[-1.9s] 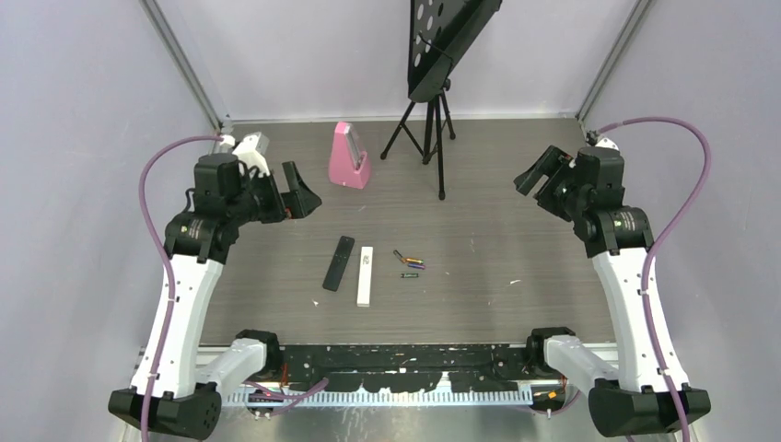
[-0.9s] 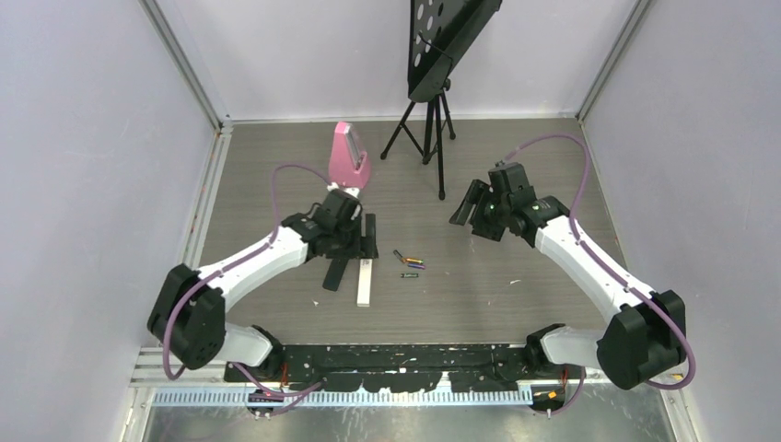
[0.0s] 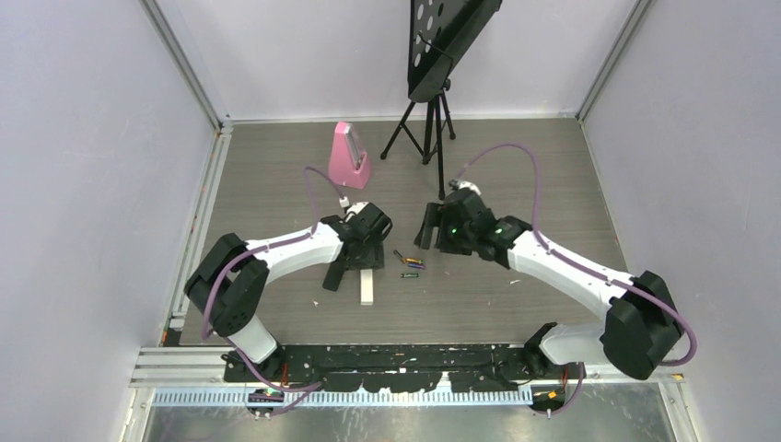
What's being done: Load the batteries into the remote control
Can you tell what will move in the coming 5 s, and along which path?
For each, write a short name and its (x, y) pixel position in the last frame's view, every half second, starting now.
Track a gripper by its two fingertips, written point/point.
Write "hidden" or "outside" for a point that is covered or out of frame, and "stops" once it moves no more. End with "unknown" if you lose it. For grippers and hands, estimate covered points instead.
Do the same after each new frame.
white remote control: (366, 276) (366, 276) (367, 276) (372, 269) (388, 242) (394, 257) (393, 261) (391, 261) (384, 228) (382, 205) (382, 199)
white battery cover: (366, 276) (366, 276) (367, 276) (372, 269) (388, 242) (394, 257) (393, 261) (391, 261) (386, 229) (385, 207) (384, 200)
robot's left gripper: (353, 267)/(376, 265) (311, 238)/(342, 224) (283, 253)/(312, 235) (284, 257)/(313, 240) (329, 224)/(351, 220) (364, 222)/(367, 242) (381, 243)/(379, 257) (378, 250)/(377, 258) (372, 209)/(371, 220) (370, 190)/(368, 201) (368, 184)/(366, 195)
robot's right gripper: (416, 242)/(443, 246) (374, 271)/(402, 267) (361, 275)/(380, 270) (367, 268)/(377, 266) (387, 230)/(396, 226) (392, 263)/(396, 255) (389, 267)/(392, 259) (388, 267)/(390, 258) (390, 228)/(405, 225) (397, 190)/(392, 205) (392, 189)/(386, 195)

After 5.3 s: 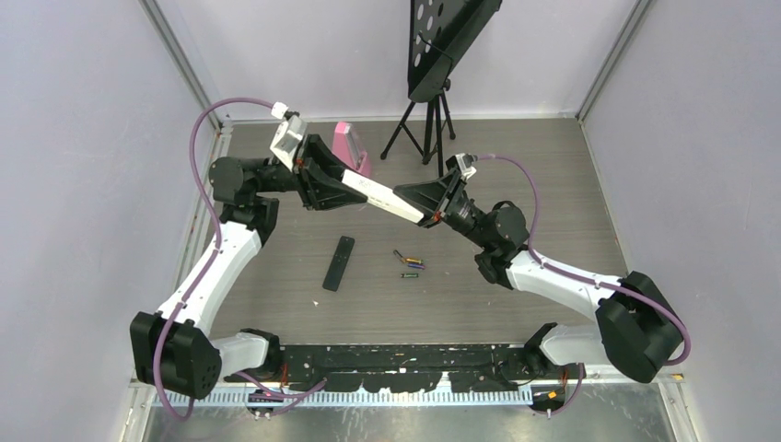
white remote control: (382, 197) (372, 177) (366, 178) (365, 185) (364, 189) (363, 193) (355, 199) (348, 205) (357, 212) (372, 221) (379, 240)
white battery cover: (384, 198) (375, 177) (369, 179) (367, 187) (367, 190) (370, 193) (387, 191) (405, 190) (429, 217) (443, 234) (447, 239)
robot's left gripper: (368, 181)/(366, 192) (356, 167)/(356, 176) (350, 168)/(350, 178) (350, 175)/(351, 185) (350, 178)/(350, 189) (349, 181)/(349, 192) (346, 182)/(348, 192) (334, 195)/(339, 202) (340, 206)/(344, 213) (358, 209)/(361, 215) (368, 232)/(367, 239)
robot's right gripper: (395, 188)/(389, 193) (416, 182)/(411, 186) (420, 182)/(411, 194) (406, 191)/(405, 201) (403, 195)/(403, 203) (398, 201)/(398, 204) (399, 199)/(399, 199) (424, 190)/(424, 190) (458, 247)/(458, 247) (446, 228)/(467, 238) (407, 256)/(423, 239)

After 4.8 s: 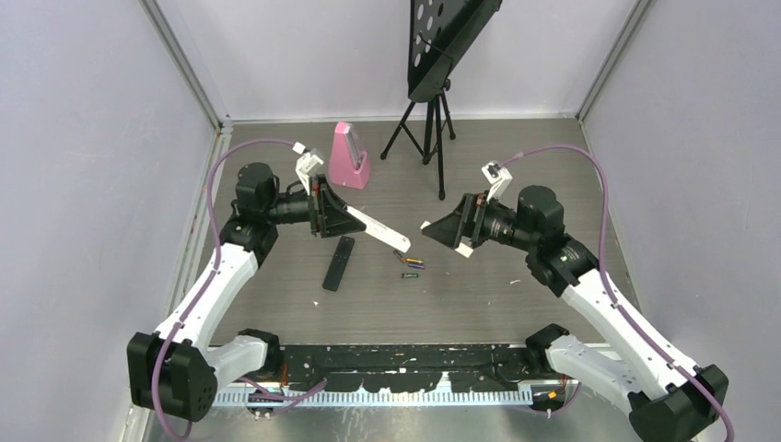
white remote control: (377, 228) (382, 252) (376, 259) (364, 247) (359, 237) (359, 230) (360, 222) (358, 225) (354, 238) (351, 241) (347, 237)
robot's left gripper: (365, 219)/(366, 225) (371, 241)/(370, 248) (368, 246)/(366, 256) (362, 211)/(371, 230) (341, 200)/(356, 189) (354, 194)/(359, 187) (359, 194)/(362, 190) (349, 208)/(355, 207) (353, 225)/(358, 228) (354, 224)/(358, 227) (348, 219)/(353, 222)
robot's right gripper: (424, 230)/(442, 225) (397, 268)/(412, 249) (392, 285)/(394, 275) (377, 267)/(383, 257) (375, 233)/(385, 225) (368, 228)/(378, 221) (355, 230)/(379, 214) (405, 236)/(413, 234) (399, 259)/(411, 255) stops

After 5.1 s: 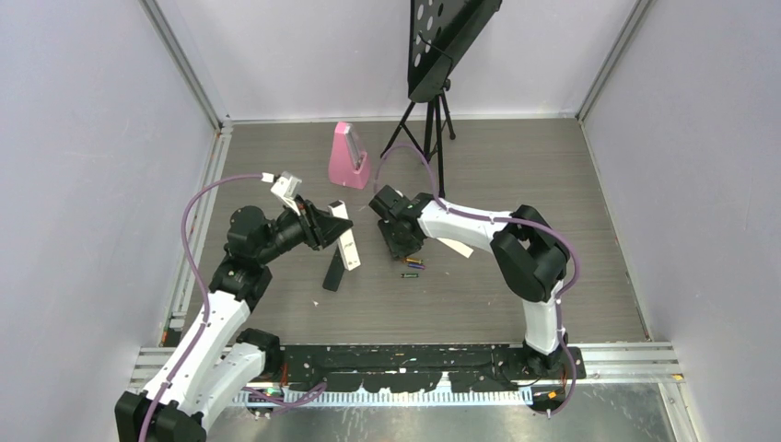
white remote control: (345, 236) (342, 234) (342, 234) (342, 234) (342, 239) (348, 245) (359, 251) (361, 245) stops
black and copper battery: (399, 255) (399, 255) (399, 255) (399, 255) (399, 255) (395, 253) (390, 250) (385, 265) (378, 265) (372, 260) (371, 259)
robot's left gripper: (345, 218)/(351, 220) (341, 217)/(346, 220) (340, 218)/(346, 220) (340, 217)/(346, 218) (341, 221)/(347, 222) (337, 223)/(343, 223) (356, 240)/(359, 238) (359, 230)/(362, 227) stops
robot's right gripper: (396, 258)/(405, 255) (394, 256)/(402, 253) (397, 258)/(405, 255) (395, 261)/(405, 256) (397, 257)/(405, 253) (398, 256)/(400, 255) (389, 244)/(391, 244) (383, 261)/(385, 260) (377, 261)/(379, 260) stops

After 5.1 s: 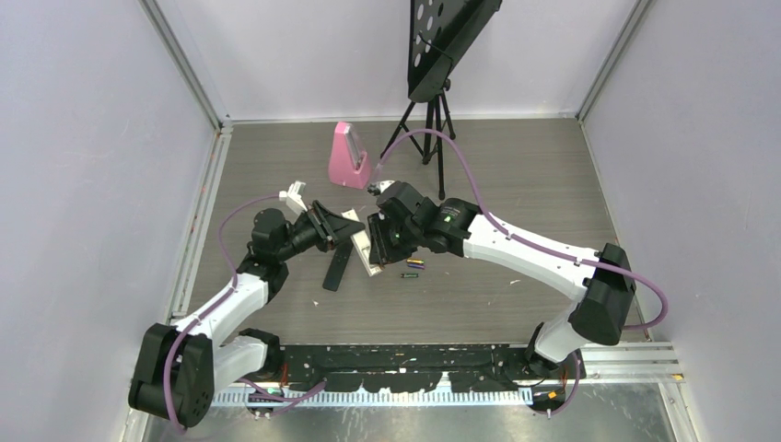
white remote control: (362, 243) (356, 230) (350, 218) (349, 216) (349, 217) (348, 217) (347, 216) (355, 225) (354, 242) (351, 247) (348, 249)
black and copper battery: (371, 259) (367, 242) (362, 226) (361, 224) (361, 225) (360, 225) (360, 226) (368, 239) (363, 258) (358, 264) (355, 266)
robot's left gripper: (362, 228)/(364, 225) (358, 219)/(359, 215) (347, 203)/(345, 197) (344, 206)/(341, 199) (344, 207)/(342, 200) (344, 206)/(342, 199) (344, 206)/(342, 199) (351, 209)/(353, 206) (354, 224)/(357, 225) (351, 230)/(355, 232) (346, 231)/(351, 232)
robot's right gripper: (371, 261)/(379, 258) (361, 243)/(386, 240) (370, 221)/(388, 227) (365, 213)/(377, 223) (366, 218)/(374, 226) (363, 221)/(369, 229) (360, 223)/(365, 228) (369, 233)/(382, 243) (395, 236)/(415, 238) (417, 255)/(438, 252) (399, 273)/(414, 264)

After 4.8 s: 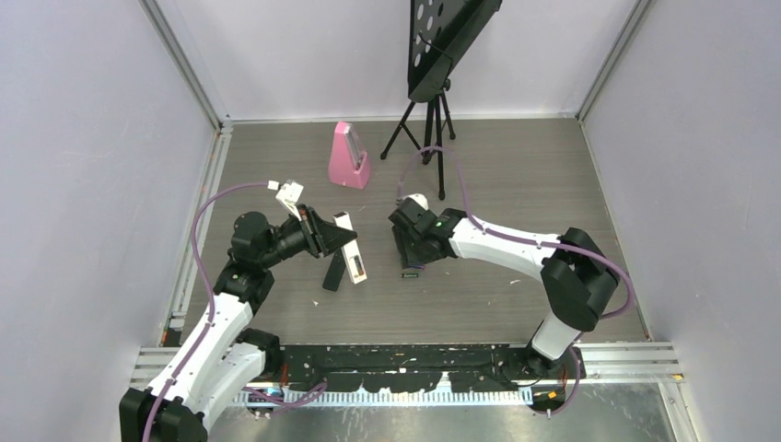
white remote control: (350, 248) (342, 248) (332, 247) (326, 247) (348, 244) (352, 237) (353, 237) (353, 237) (353, 236) (353, 235) (354, 227)
black and copper battery: (358, 265) (350, 265) (340, 264) (334, 263) (358, 260) (363, 253) (364, 252) (364, 252) hidden hidden (369, 242)
green and black battery: (410, 276) (410, 276) (410, 276) (410, 276) hidden (361, 254) (361, 253) (360, 253) hidden hidden (364, 244)
robot's left gripper: (351, 230)/(355, 232) (323, 227)/(330, 227) (316, 231)/(323, 230) (321, 230)/(328, 231) (348, 227)/(352, 228) (351, 219)/(353, 218) (352, 218)/(353, 217) (352, 219)/(354, 218) (353, 219)/(354, 218) (353, 219)/(355, 217) (351, 209)/(352, 207)
robot's right gripper: (406, 263)/(424, 258) (401, 281)/(412, 269) (403, 280)/(410, 269) (409, 274)/(409, 274) (405, 238)/(406, 238) (361, 245)/(361, 245) (355, 251)/(356, 250) (360, 244)/(360, 244) (360, 249)/(363, 247) (356, 254)/(372, 242) (376, 228)/(401, 233)

